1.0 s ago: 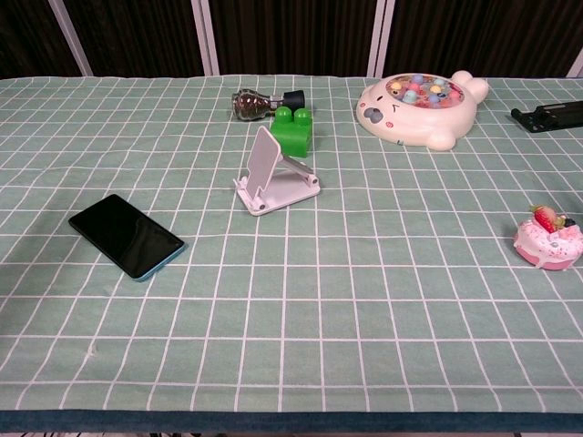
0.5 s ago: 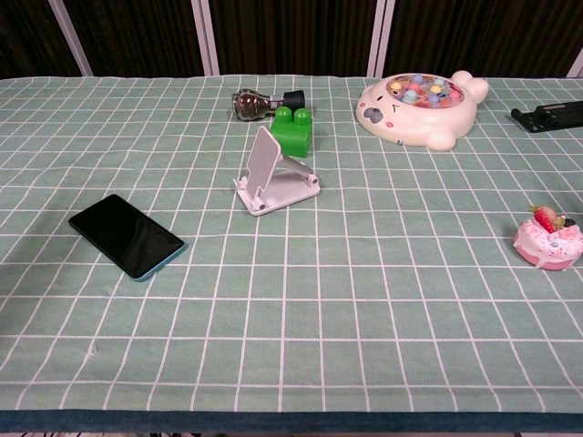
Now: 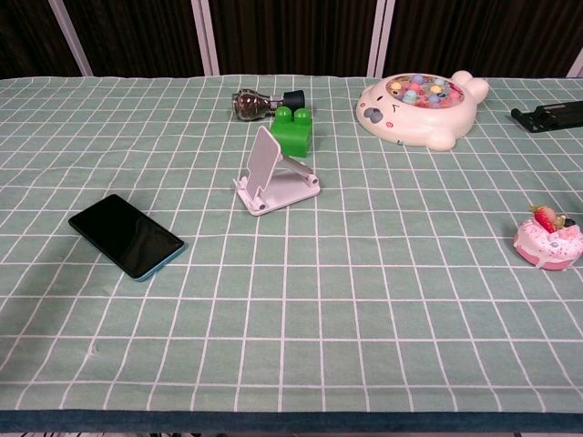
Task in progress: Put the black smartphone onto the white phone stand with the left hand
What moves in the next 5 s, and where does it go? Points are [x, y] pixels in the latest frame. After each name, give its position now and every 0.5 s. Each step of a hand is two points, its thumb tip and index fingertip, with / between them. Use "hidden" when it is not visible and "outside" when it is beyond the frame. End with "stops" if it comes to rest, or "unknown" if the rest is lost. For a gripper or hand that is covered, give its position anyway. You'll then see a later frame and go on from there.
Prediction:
black smartphone: [128, 237] [128, 237] [128, 237] [128, 237] [125, 239] [127, 229] [143, 198] [192, 147] [244, 114] [254, 115] [254, 128]
left robot hand: outside [28, 222]/[107, 140] [72, 243]/[139, 186] [90, 256]/[150, 208] [95, 261]/[147, 220] [102, 250]/[148, 210] [122, 223]/[159, 176] [183, 180]/[198, 129] [249, 144]/[242, 100] [263, 140]/[248, 103] [265, 149]/[248, 117]

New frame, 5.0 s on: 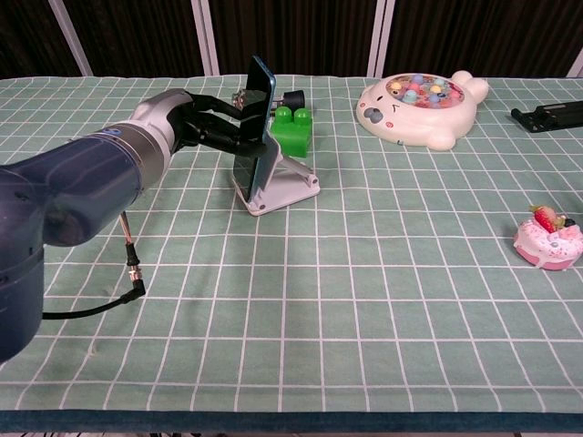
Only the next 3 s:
left robot hand: [265, 149]/[248, 117] [269, 152]/[251, 121] [267, 155]/[249, 123] [264, 157]/[247, 125] [262, 161]/[245, 124] [257, 156]/[233, 106] [253, 152]/[226, 93]

